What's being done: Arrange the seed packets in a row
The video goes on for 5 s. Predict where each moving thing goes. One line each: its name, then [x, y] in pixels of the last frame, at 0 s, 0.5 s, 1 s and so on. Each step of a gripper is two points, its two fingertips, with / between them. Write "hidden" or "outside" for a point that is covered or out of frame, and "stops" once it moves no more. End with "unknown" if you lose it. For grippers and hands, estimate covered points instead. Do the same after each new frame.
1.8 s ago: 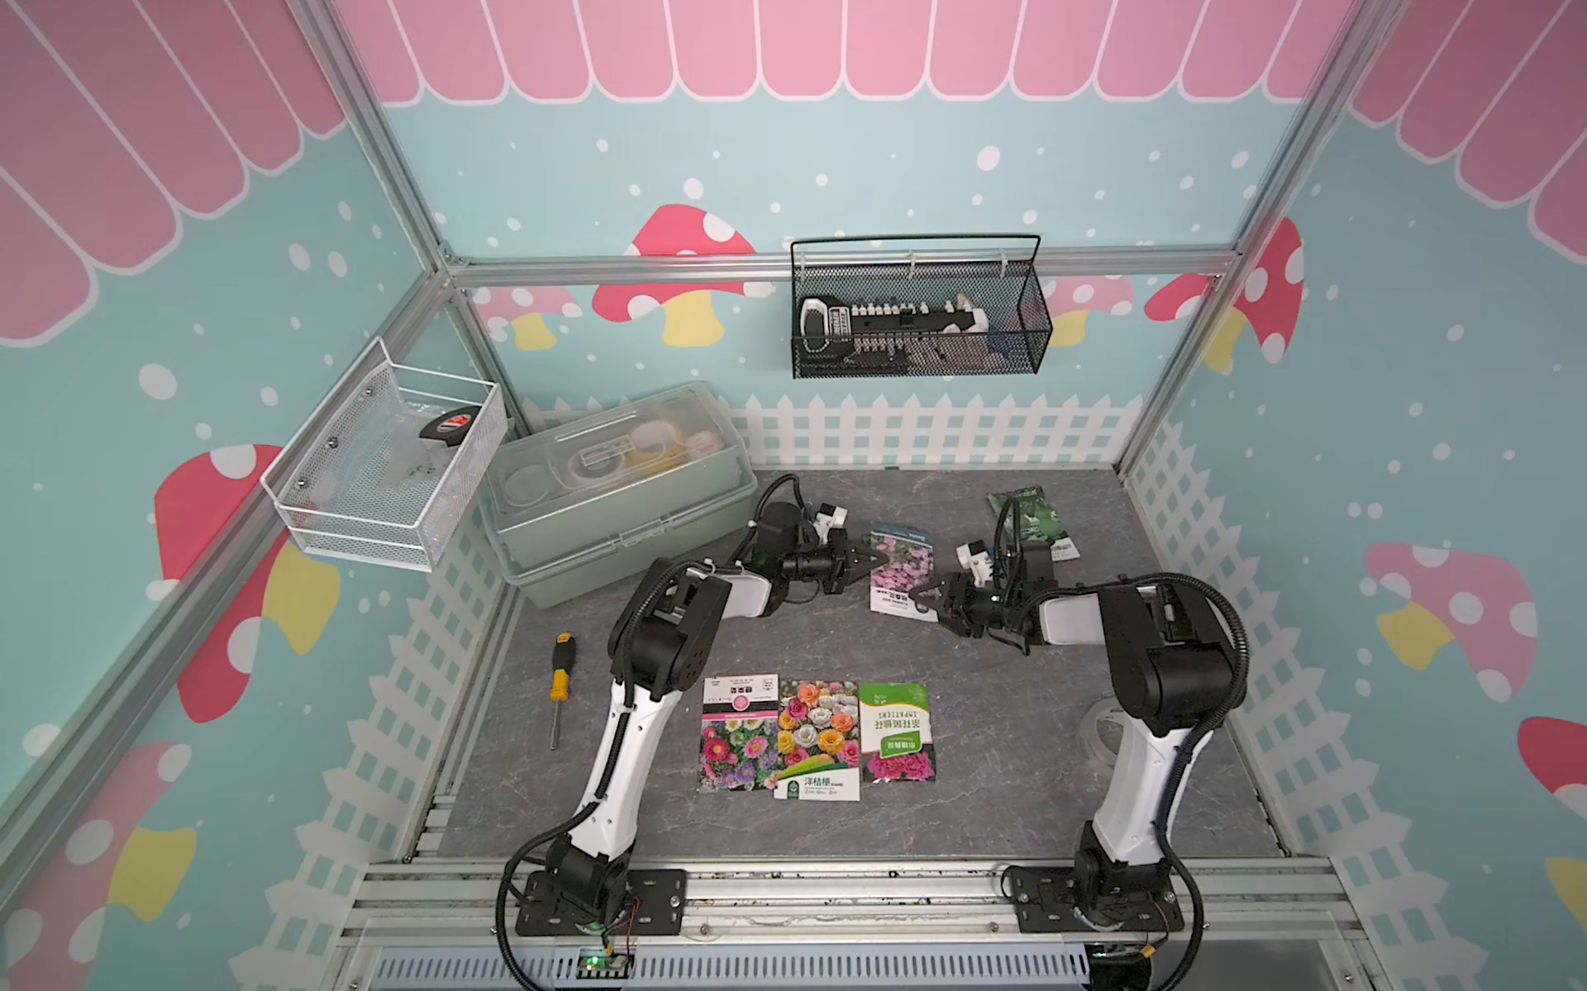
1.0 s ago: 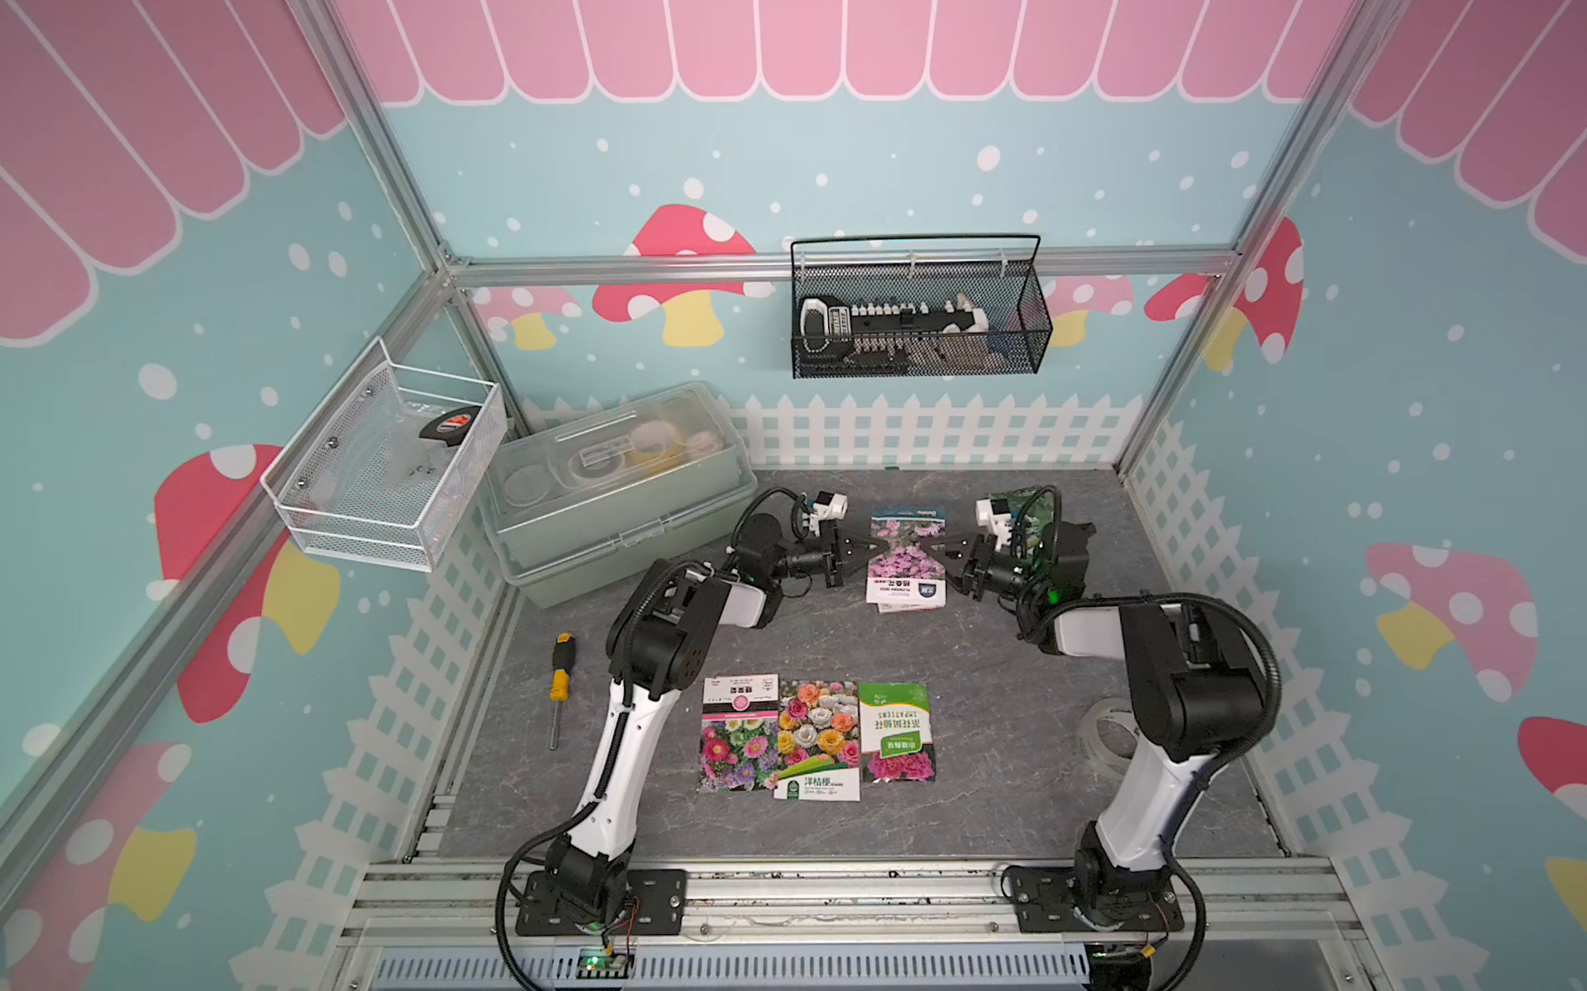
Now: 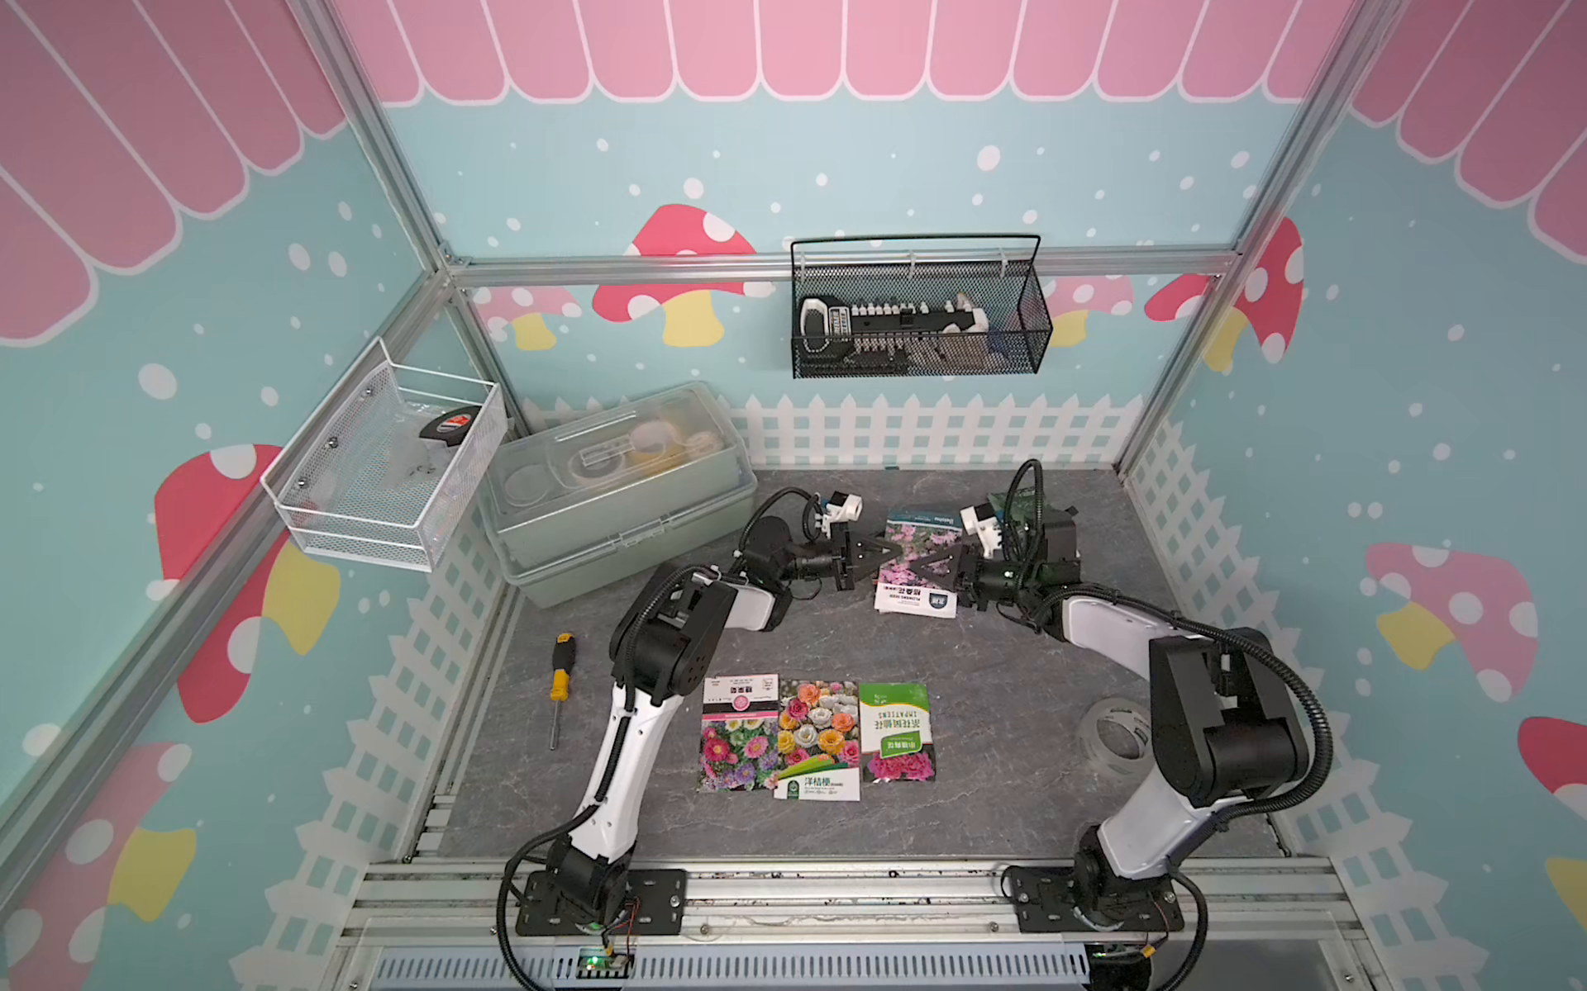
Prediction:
purple flower seed packet: [920, 565] [914, 558] [928, 592] [967, 673] [984, 728] [975, 729] stops
robot's left gripper: [901, 553]/[901, 552] [893, 548]/[893, 547] [886, 560]/[884, 536] [854, 560]/[856, 537] stops
robot's right gripper: [912, 565]/[918, 574] [921, 562]/[926, 567] [933, 582]/[934, 582] [977, 668]/[978, 668] [995, 733]/[996, 734] [989, 741]/[990, 742] [989, 743]/[991, 743] [988, 742]/[1000, 747] [988, 735]/[1018, 747] [983, 712]/[1013, 724] [975, 698]/[1003, 710]

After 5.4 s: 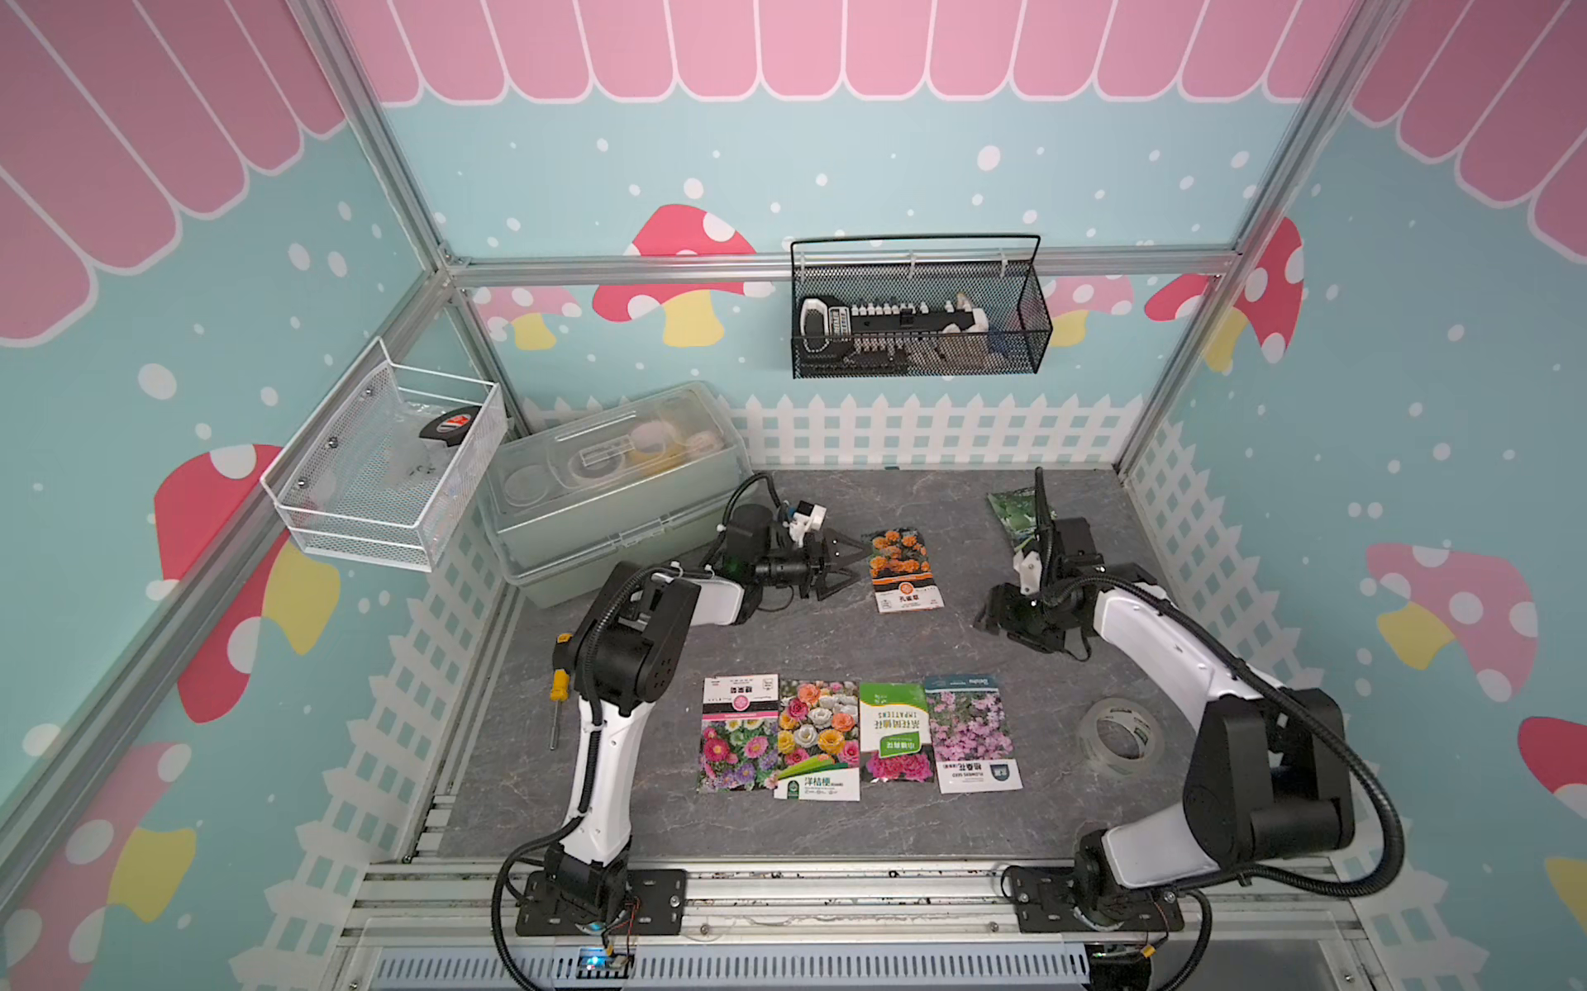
orange marigold seed packet: [903, 570] [903, 570] [905, 571] [907, 572] [911, 576] [915, 580] [910, 573] [898, 565] [898, 563] [898, 560] [939, 582]
robot's left gripper: [861, 575]/[872, 552] [848, 555]/[879, 532] [866, 576]/[899, 554] [877, 578]/[903, 553] [880, 581]/[902, 557] [879, 585]/[899, 561] [874, 572]/[880, 549] [891, 558]/[893, 548] [900, 557]/[901, 556] [901, 552]/[901, 551] [888, 559]/[899, 533]
robot's right gripper: [976, 623]/[1009, 635] [925, 564]/[954, 576] [904, 557]/[925, 573] [902, 567]/[913, 580] [907, 576]/[913, 582] [916, 573]/[917, 574] [911, 566]/[911, 567] [896, 567]/[897, 567] [895, 563]/[897, 566] [896, 561]/[900, 567] [911, 578]/[912, 579]

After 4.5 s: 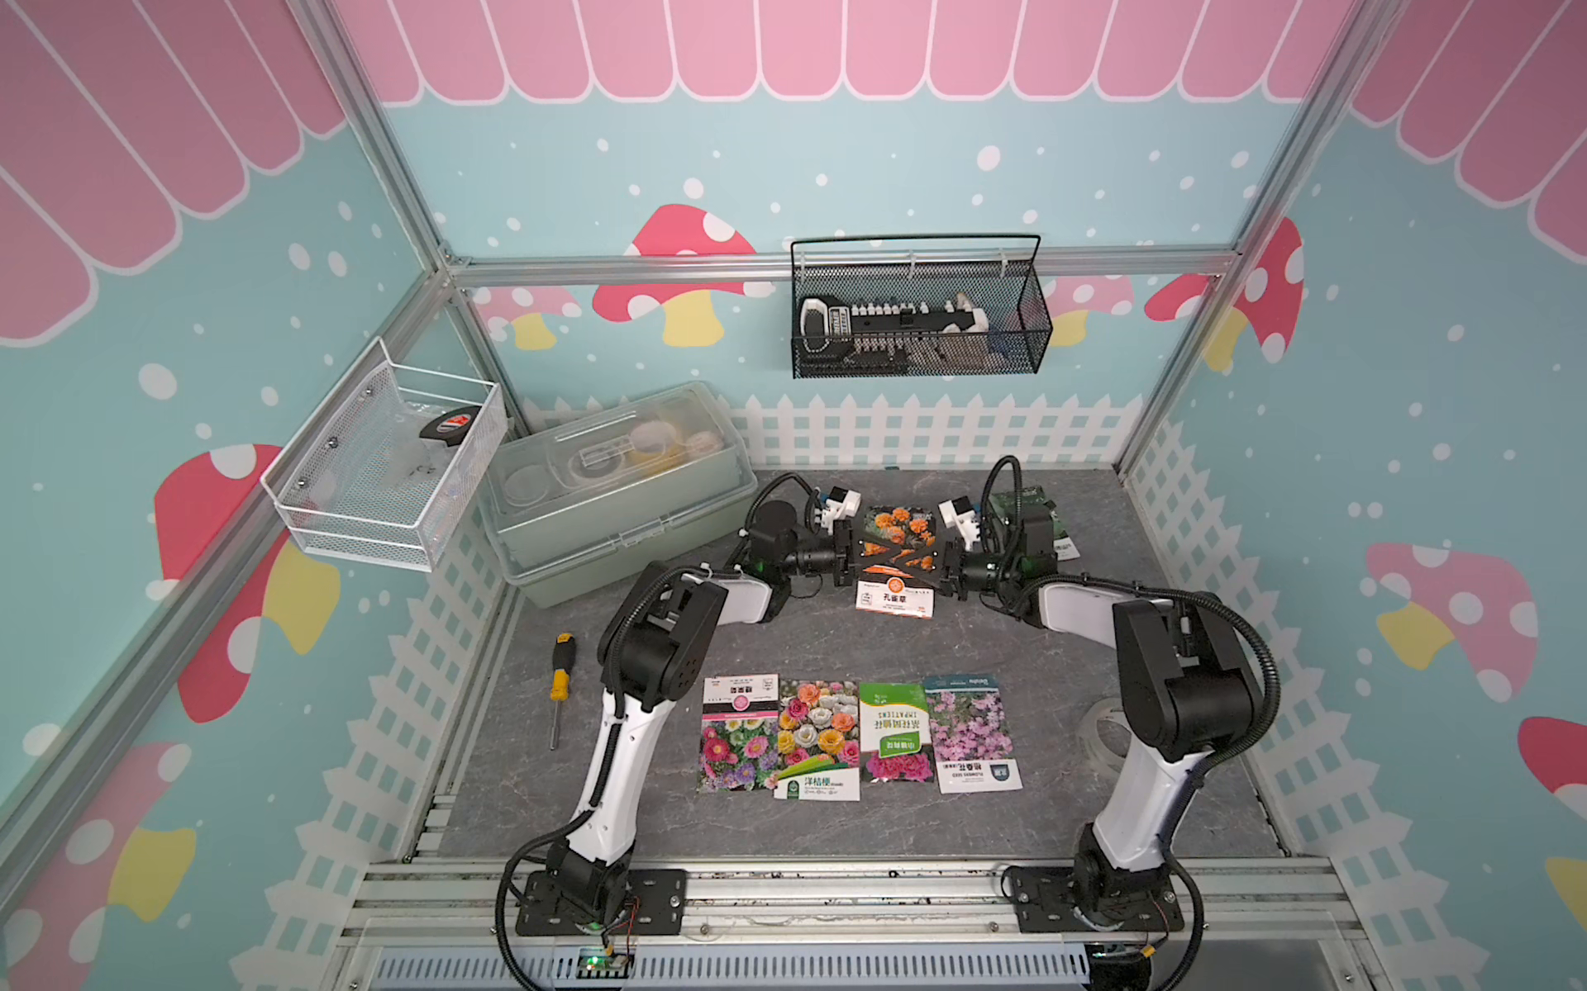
orange marigold seed packet: [898, 560] [942, 584] [999, 617] [1042, 674] [1038, 701] [1038, 706] [1042, 712] [1049, 723] stops
robot's left gripper: [901, 552]/[901, 551] [883, 558]/[895, 532] [860, 584]/[879, 563] [867, 598]/[881, 577] [868, 594]/[880, 574] [869, 591]/[880, 572] [868, 588]/[878, 569] [868, 588]/[878, 569] [869, 588]/[878, 569] [869, 588]/[878, 568] [901, 561]/[921, 540]
robot's right gripper: [897, 562]/[899, 566] [915, 580]/[916, 580] [1002, 617]/[1004, 618] [1058, 660]/[1060, 660] [1037, 695]/[1039, 695] [1040, 705]/[1041, 705] [1047, 718]/[1049, 718] [1051, 725]/[1073, 728] [1049, 717]/[1092, 723] [1058, 638]/[1118, 646] [1030, 554]/[1086, 572]

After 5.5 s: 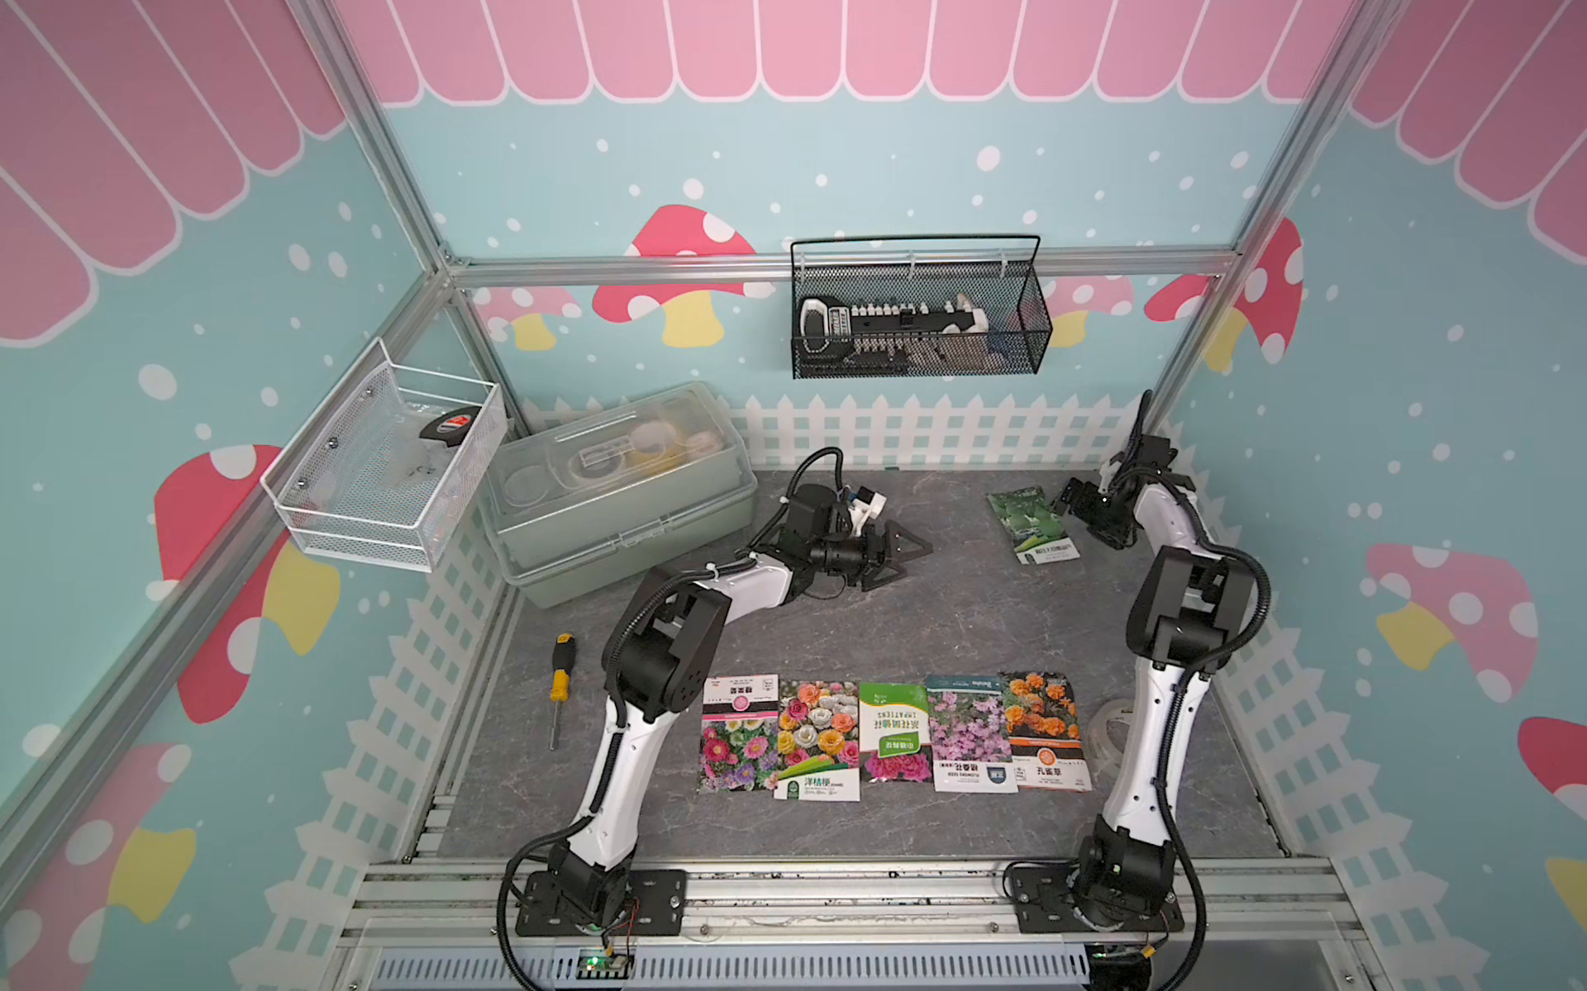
green gourd seed packet: [1032, 523] [1027, 525] [965, 562] [929, 582] [918, 582] [897, 574] [861, 577] [775, 624] [699, 678] [696, 669] [690, 685]
robot's left gripper: [908, 572]/[931, 550] [911, 577]/[933, 556] [904, 584]/[928, 560] [903, 604]/[935, 578] [911, 593]/[917, 587] [891, 585]/[892, 584] [871, 590]/[872, 589] [754, 642]/[755, 642] [683, 695]/[685, 694] [683, 674]/[685, 674] [684, 700]/[686, 699]
robot's right gripper: [1050, 507]/[1090, 531] [1025, 496]/[1049, 516] [951, 546]/[965, 559] [947, 558]/[961, 571] [927, 564]/[938, 577] [929, 573]/[940, 586] [927, 573]/[938, 586] [903, 580]/[914, 592] [896, 583]/[906, 594] [891, 586]/[899, 598] [860, 597]/[870, 611]

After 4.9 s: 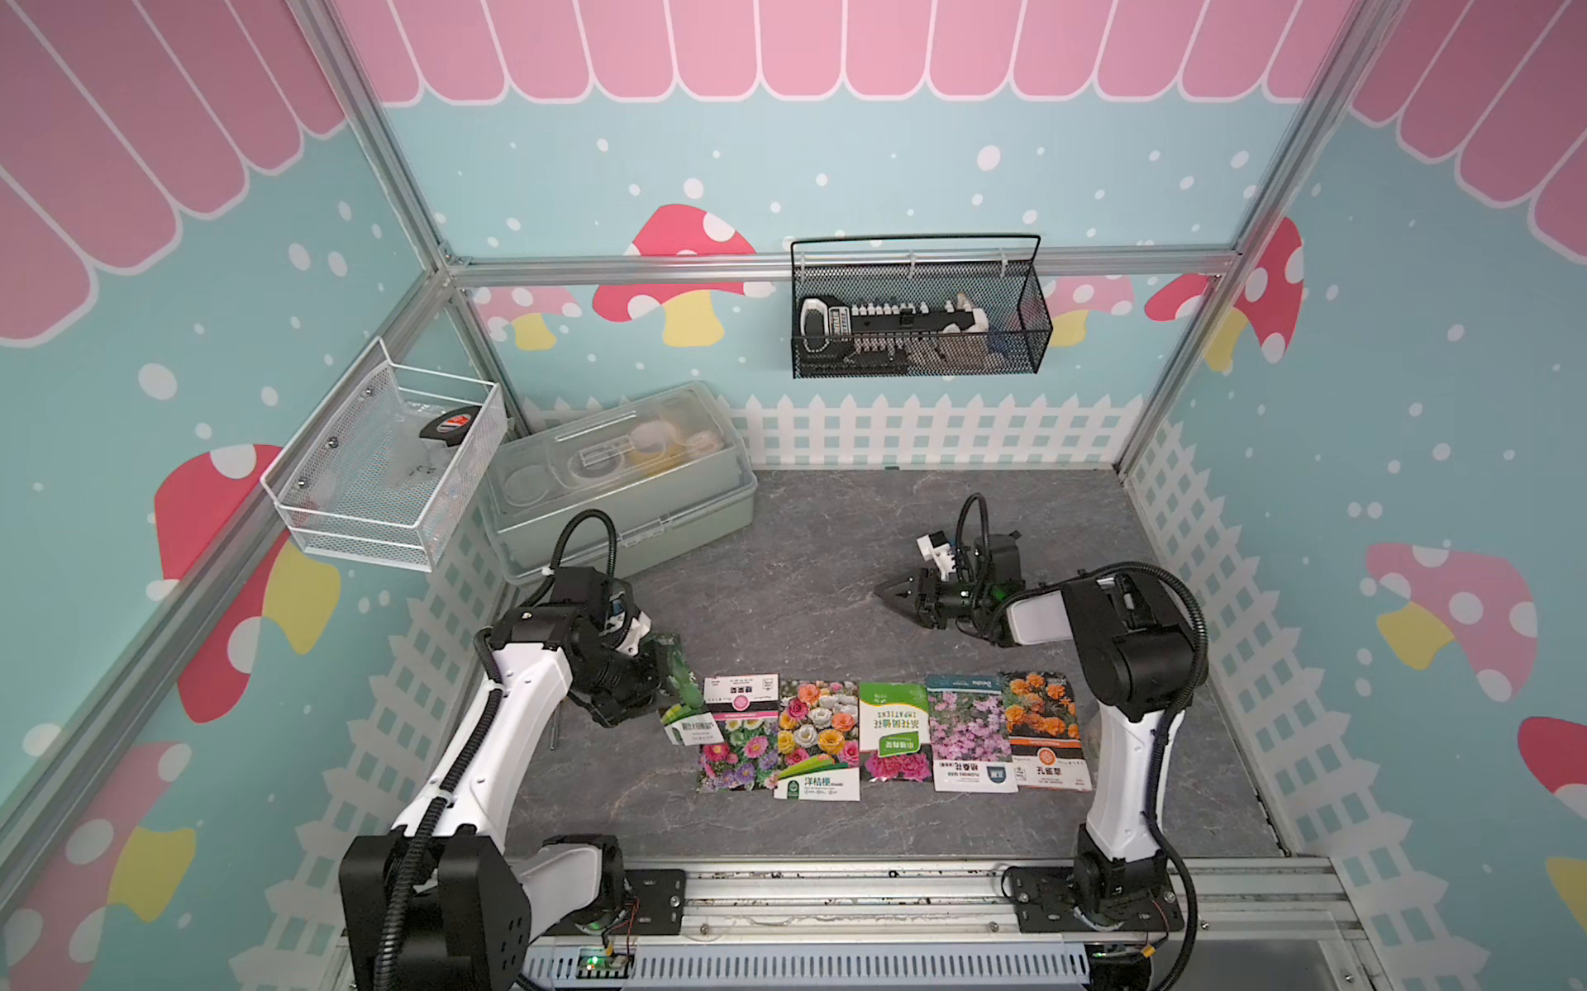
green gourd seed packet: [682, 689] [721, 670] [736, 666] [740, 671] [700, 688] [644, 698] [646, 709] [651, 727] stops
robot's left gripper: [675, 699]/[677, 699] [715, 681]/[717, 680] [737, 675]/[738, 675] [735, 675]/[736, 674] [612, 613]/[666, 579] [597, 610]/[647, 568] [598, 610]/[648, 569] [605, 610]/[654, 571] stops
robot's right gripper: [875, 589]/[883, 601] [794, 638]/[807, 646] [758, 652]/[768, 657] [754, 654]/[755, 655] [739, 676]/[740, 676] [635, 676]/[637, 676] [667, 693]/[669, 694] [673, 718]/[674, 718] [673, 724]/[678, 725] [675, 726]/[695, 731] [722, 689]/[748, 692]

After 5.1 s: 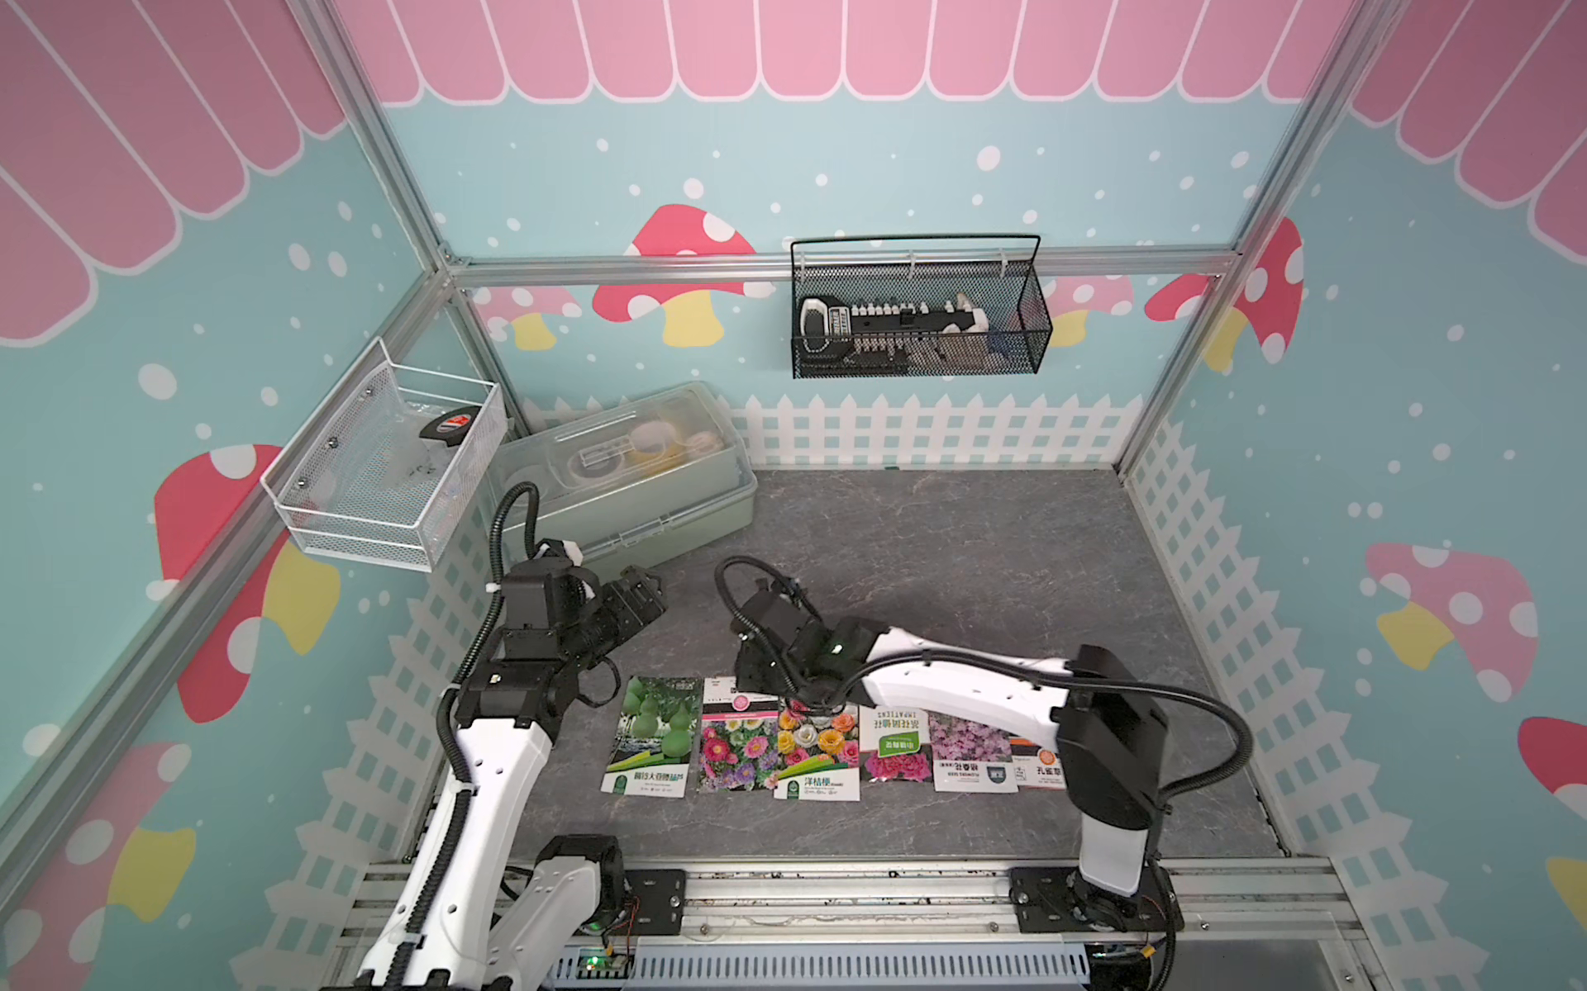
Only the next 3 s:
robot's left gripper: [611, 615]/[661, 578] [581, 569]/[638, 537] [582, 582]/[643, 563] [580, 587]/[642, 572] [599, 588]/[658, 578] [614, 588]/[673, 584] [614, 588]/[673, 583]
robot's right gripper: [737, 665]/[763, 669] [942, 531]/[980, 534] [1059, 556]/[1101, 563] [1060, 585]/[1125, 594] [1058, 598]/[1126, 612] [1039, 604]/[1105, 612] [1031, 597]/[1095, 602]

